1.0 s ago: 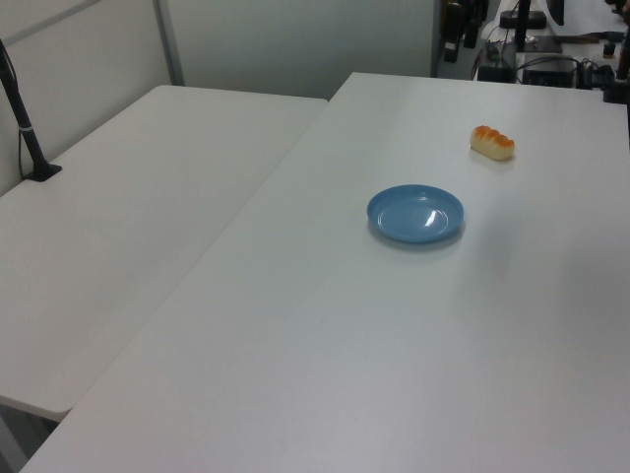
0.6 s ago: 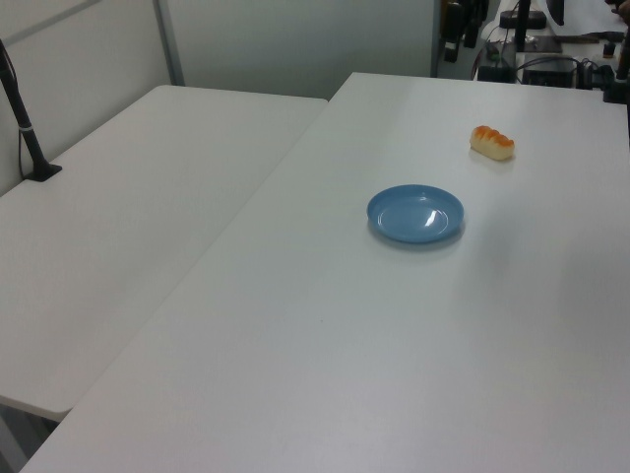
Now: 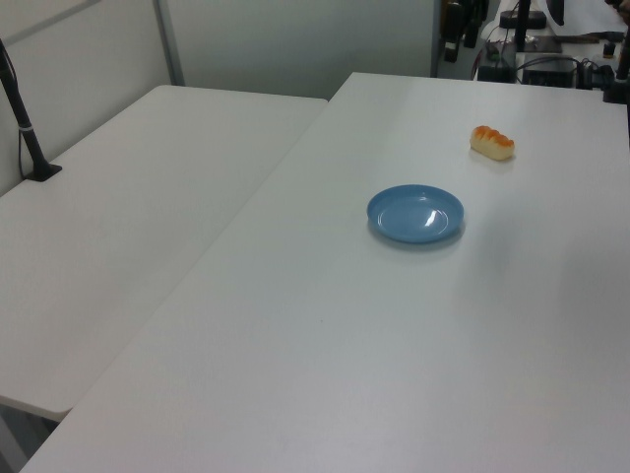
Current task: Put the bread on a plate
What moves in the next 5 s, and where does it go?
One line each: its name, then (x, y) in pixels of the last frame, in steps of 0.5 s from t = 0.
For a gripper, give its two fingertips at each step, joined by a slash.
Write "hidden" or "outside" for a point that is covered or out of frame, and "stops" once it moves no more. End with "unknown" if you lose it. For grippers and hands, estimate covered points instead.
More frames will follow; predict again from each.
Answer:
bread roll with orange top: (492, 143) (492, 143) (492, 143) (492, 143) (492, 143) (492, 143) (493, 143) (484, 140) (454, 140) (417, 164) (401, 197)
gripper: (468, 49)/(451, 63) (469, 49)/(452, 62) (485, 51)/(464, 63) (507, 74)/(481, 87) (504, 107)/(476, 116) (502, 131)/(474, 142) (500, 138)/(473, 149) (489, 143)/(477, 149) (455, 137)/(444, 142) (408, 158)/(395, 164) (401, 195)/(387, 203)

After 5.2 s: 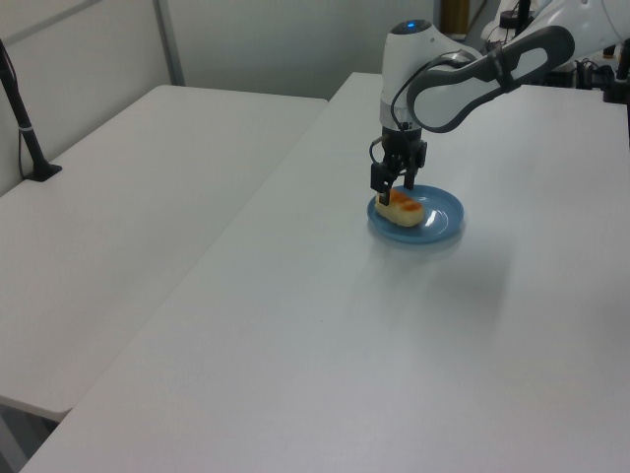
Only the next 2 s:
gripper: (406, 192)/(385, 205) (411, 163)/(383, 179) (437, 99)/(411, 113) (476, 72)/(456, 87) (476, 70)/(456, 85)

